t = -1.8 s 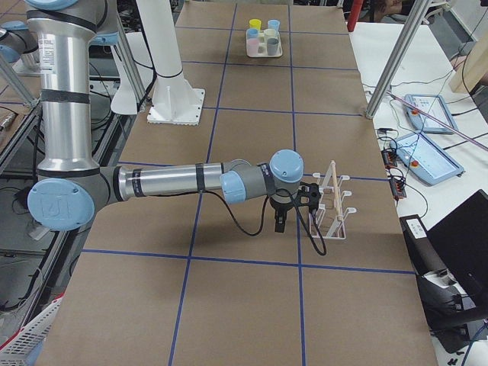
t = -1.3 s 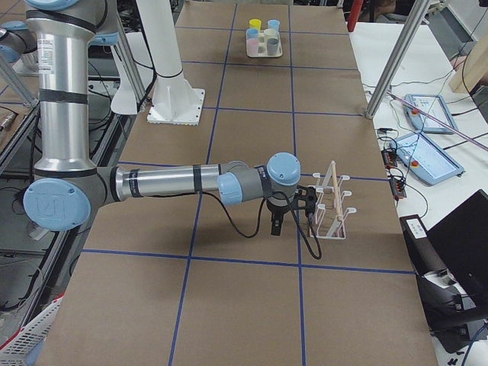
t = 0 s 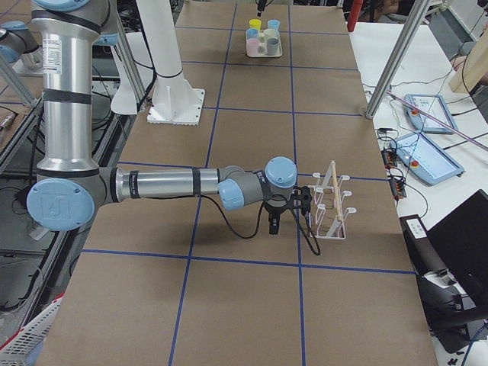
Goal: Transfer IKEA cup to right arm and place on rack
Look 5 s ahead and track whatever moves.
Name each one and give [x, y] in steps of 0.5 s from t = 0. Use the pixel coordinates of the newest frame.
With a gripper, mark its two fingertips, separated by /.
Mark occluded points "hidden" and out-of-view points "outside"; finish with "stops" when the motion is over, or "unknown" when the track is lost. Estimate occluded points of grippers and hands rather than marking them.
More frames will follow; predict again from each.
yellow cup: [255, 26] [255, 26] [255, 26] [258, 19] [260, 13] [266, 9] [275, 8] [283, 9] [283, 15] [279, 22] [276, 30]
robot's left gripper: [261, 12]/[258, 17] [258, 17]/[254, 21] [256, 22]/[254, 24] [255, 23]/[255, 23] [260, 10]/[260, 10] [265, 3]/[265, 3] [274, 2]/[275, 2] [281, 3]/[281, 3] [281, 19]/[281, 19] [275, 33]/[275, 33] [271, 35]/[271, 35]
robot's right gripper: [273, 205]/[273, 229] [272, 206]/[272, 229] [272, 206]/[271, 229] [272, 204]/[272, 227] [274, 198]/[275, 221] [277, 177]/[279, 199] [282, 141]/[283, 162] [285, 107]/[284, 128] [282, 87]/[280, 107] [279, 74]/[276, 94] [276, 62]/[273, 83]

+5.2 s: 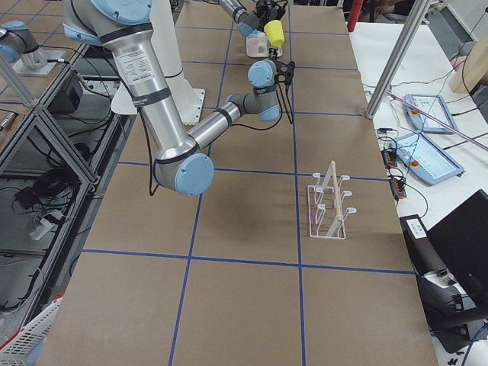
yellow cup: [274, 33] [271, 33] [268, 33] [265, 33] [262, 34] [259, 35] [280, 46] [302, 81] [323, 122] [322, 153] [319, 165]
robot's left gripper: [268, 35]/[269, 34] [264, 37]/[264, 37] [261, 37]/[261, 37] [257, 38]/[257, 38] [254, 39]/[254, 39] [250, 44]/[257, 35] [260, 40]/[269, 26] [280, 45]/[286, 30] [291, 41]/[296, 31] [294, 38]/[299, 29] [297, 34]/[301, 26]
robot's right gripper: [275, 55]/[271, 77] [270, 39]/[266, 60] [266, 31]/[261, 52] [265, 31]/[260, 52] [265, 30]/[260, 50] [263, 32]/[260, 46] [279, 37]/[276, 52] [315, 74]/[315, 90] [324, 118]/[327, 135] [325, 145]/[328, 161] [314, 162]/[317, 178]

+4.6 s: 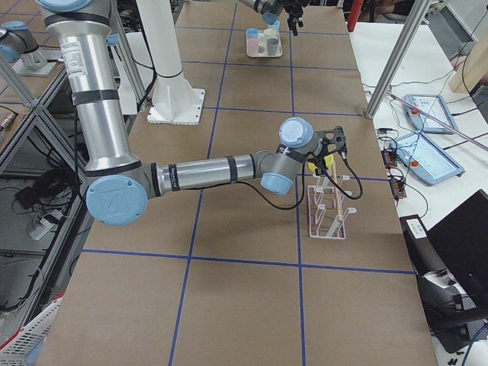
yellow cup: [321, 162] [318, 167] [316, 172] [313, 176] [314, 177] [314, 177] [314, 179] stops
robot's left gripper: [295, 36]/[300, 27] [297, 34]/[301, 26] [296, 34]/[301, 26] [296, 34]/[300, 26] [296, 34]/[300, 26] [296, 34]/[300, 27] [295, 34]/[300, 27] [295, 33]/[298, 27] [296, 24]/[297, 24] [290, 11]/[288, 15] [277, 14]/[276, 18]
robot's right gripper: [322, 152]/[325, 168] [313, 163]/[316, 179] [313, 164]/[316, 180] [315, 164]/[318, 180] [314, 166]/[317, 181] [314, 165]/[317, 180] [313, 167]/[318, 184] [313, 164]/[318, 185] [313, 162]/[318, 183] [312, 159]/[317, 180] [311, 157]/[316, 178]

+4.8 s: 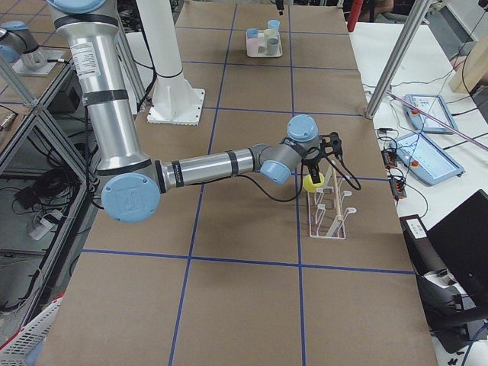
light blue cup: [274, 27] [274, 26] [274, 25] [274, 24] [278, 18] [283, 13] [283, 12] [275, 19] [267, 26] [262, 30] [258, 31]
robot's left gripper: [281, 11]/[280, 16] [274, 18]/[273, 23] [271, 24]/[271, 26] [273, 22]/[273, 22] [276, 15]/[276, 15] [281, 9]/[281, 9] [285, 13]/[285, 13] [277, 32]/[278, 32] [264, 35]/[265, 35] [258, 35]/[258, 34] [255, 36]/[255, 36]
robot's right gripper: [311, 158]/[316, 179] [311, 157]/[316, 178] [307, 150]/[312, 171] [297, 139]/[299, 161] [290, 131]/[291, 153] [288, 127]/[288, 149] [284, 109]/[281, 131] [279, 91]/[276, 113] [274, 70]/[270, 92] [265, 47]/[261, 69] [259, 35]/[254, 56]

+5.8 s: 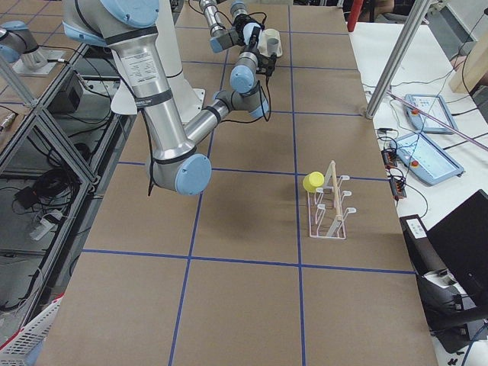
light blue cup: [252, 33] [252, 33] [258, 43] [268, 59] [277, 74] [291, 104] [305, 138] [317, 166] [319, 176] [321, 185] [322, 191]
robot's left gripper: [249, 41]/[249, 41] [249, 42]/[249, 42] [247, 45]/[251, 37] [258, 43]/[265, 26] [285, 36]/[291, 22] [304, 19]/[309, 10] [309, 12]/[312, 8] [309, 8]/[311, 7] stops
robot's right gripper: [257, 30]/[252, 51] [256, 30]/[252, 49] [256, 32]/[252, 46] [265, 35]/[261, 51] [281, 62]/[279, 78] [296, 101]/[297, 118] [311, 133]/[314, 149] [315, 157]/[319, 173] [320, 171]/[325, 186] [322, 177]/[327, 192] [324, 178]/[328, 192]

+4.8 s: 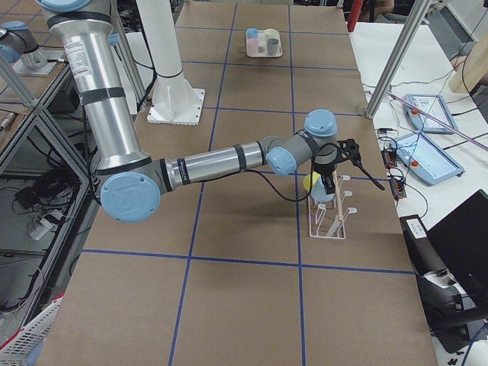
light blue cup: [323, 191] [322, 191] [320, 193] [315, 198] stops
robot's left gripper: [306, 7]/[308, 6] [306, 7]/[307, 6] [306, 7]/[307, 7] [305, 7]/[306, 6] [304, 0]/[304, 1] outside/[299, 1] [289, 8]/[289, 11] [264, 18]/[264, 22] [253, 24]/[252, 28] [251, 28]/[250, 32] [250, 33]/[250, 33]
robot's right gripper: [324, 177]/[329, 192] [323, 178]/[328, 193] [321, 179]/[326, 194] [321, 172]/[327, 193] [324, 166]/[331, 186] [325, 162]/[332, 182] [324, 162]/[332, 182] [323, 163]/[330, 183] [320, 162]/[327, 182] [313, 155]/[320, 175] [309, 155]/[316, 176]

